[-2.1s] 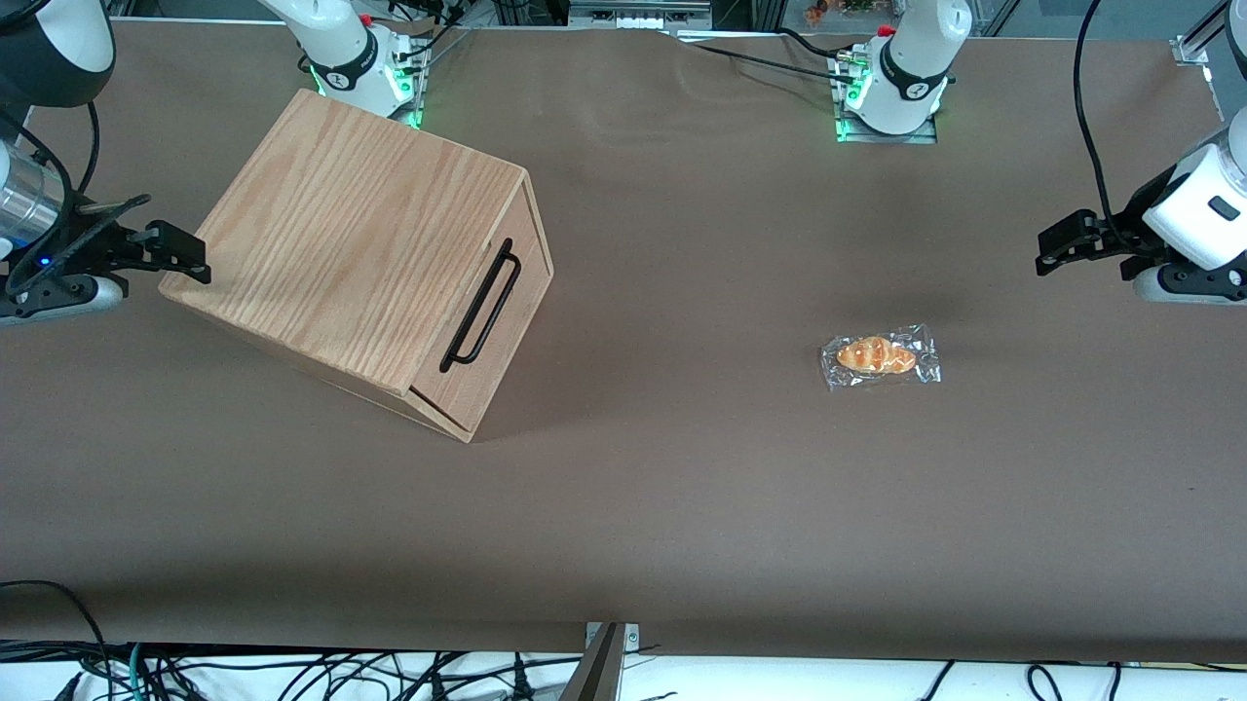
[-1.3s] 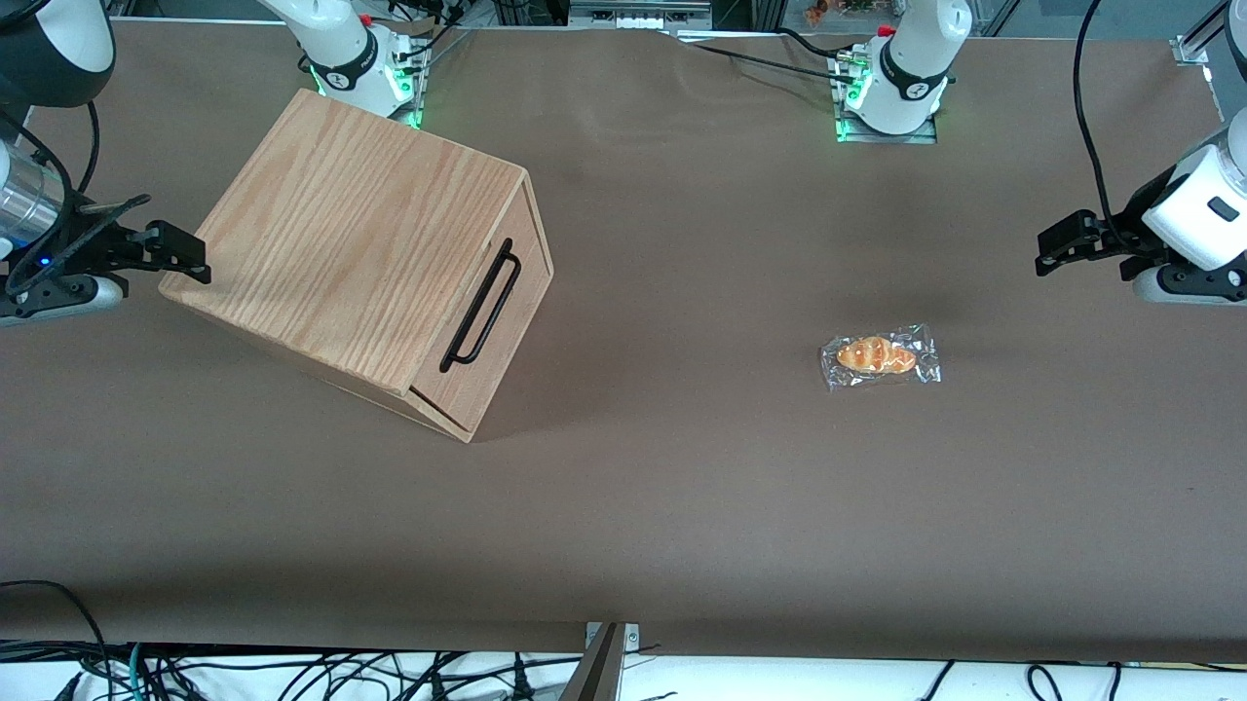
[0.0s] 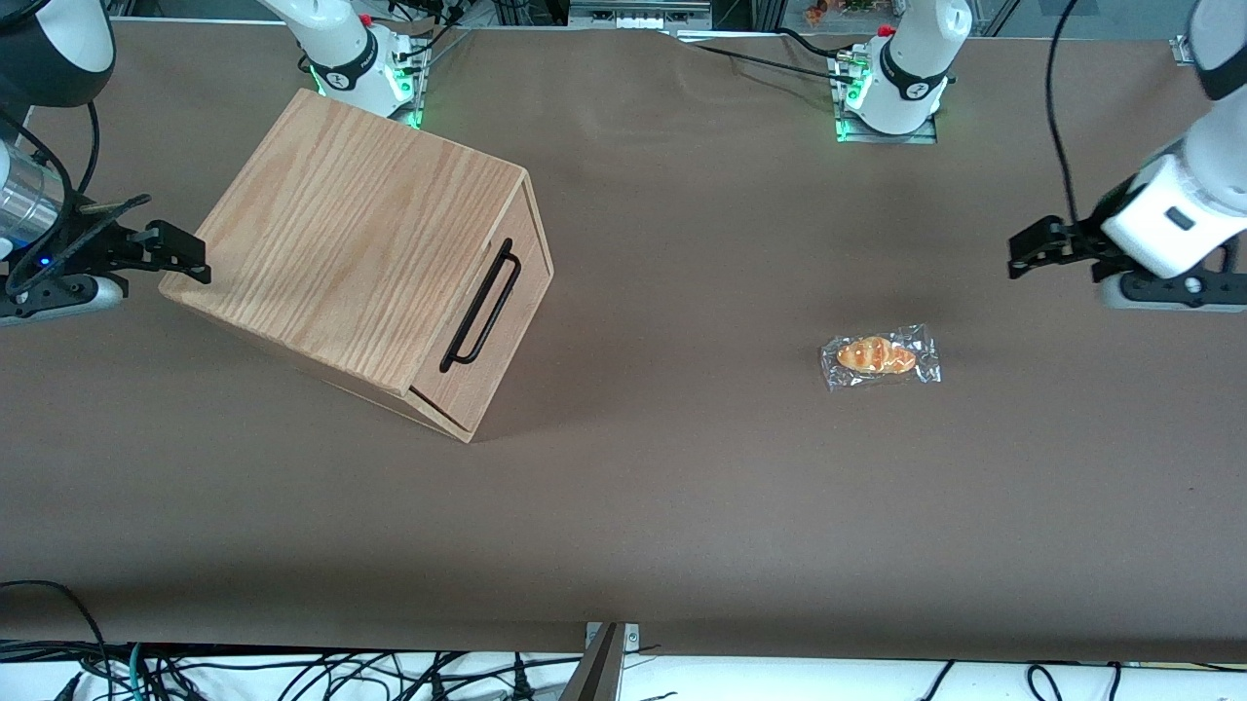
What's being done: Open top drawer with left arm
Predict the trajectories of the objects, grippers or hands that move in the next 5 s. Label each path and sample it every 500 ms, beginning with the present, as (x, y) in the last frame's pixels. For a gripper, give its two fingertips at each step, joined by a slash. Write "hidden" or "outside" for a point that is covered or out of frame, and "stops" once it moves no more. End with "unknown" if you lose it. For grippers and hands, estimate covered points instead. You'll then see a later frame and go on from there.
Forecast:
wooden top drawer with black handle: (376, 261) (376, 261) (376, 261) (376, 261) (376, 261) (376, 261) (376, 261) (377, 261) (395, 268) (412, 275) (447, 289)
gripper: (1014, 270)/(1093, 272) (802, 276)/(868, 283) (661, 296)/(720, 305) (556, 283)/(613, 293) (517, 283)/(574, 290) (490, 274)/(547, 282) (494, 282)/(550, 289) (499, 287)/(556, 295) (502, 288)/(559, 296) (528, 310)/(585, 315) (565, 340)/(621, 339)

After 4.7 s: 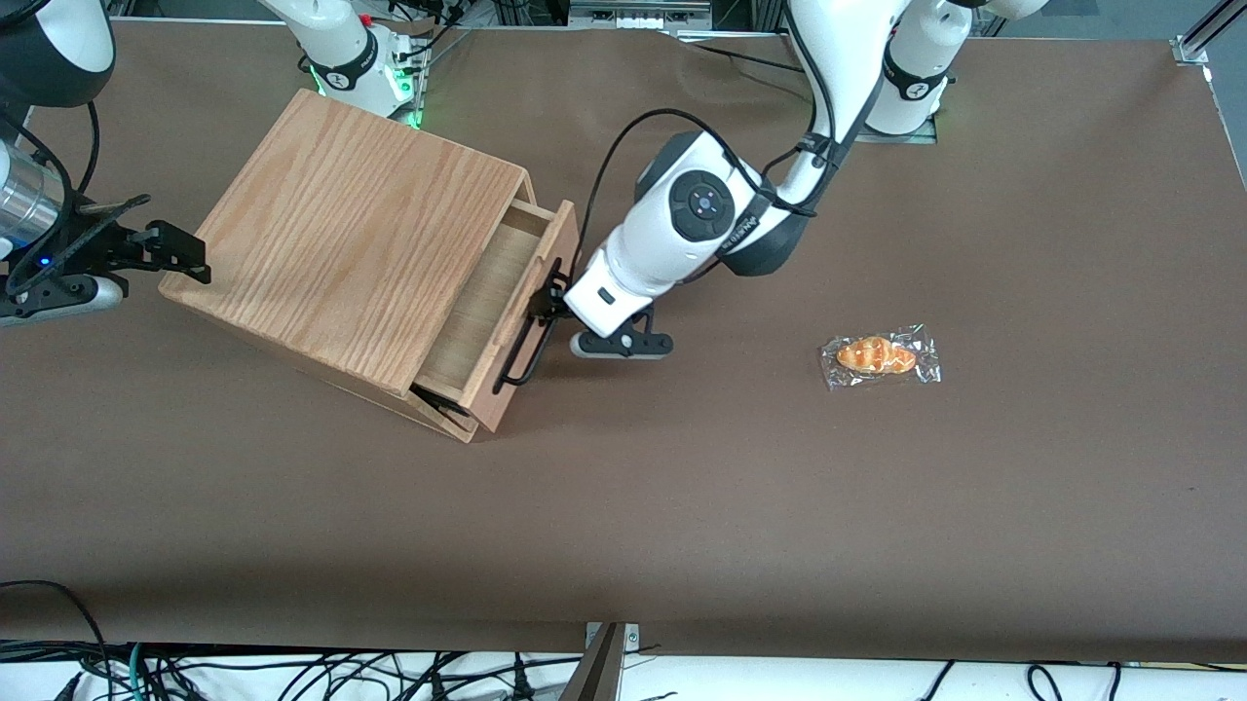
wooden top drawer with black handle: (425, 280) (463, 295) (491, 307) (501, 312) (511, 316) stops
gripper: (543, 322)/(599, 324) (574, 350)/(630, 347) (595, 369)/(650, 363) (612, 380)/(666, 372) (629, 384)/(683, 370) (741, 382)/(797, 363) (924, 387)/(983, 378) (1043, 367)/(1108, 372) (1080, 274)/(1157, 283) (1034, 262)/(1112, 277) (1035, 265)/(1113, 279)

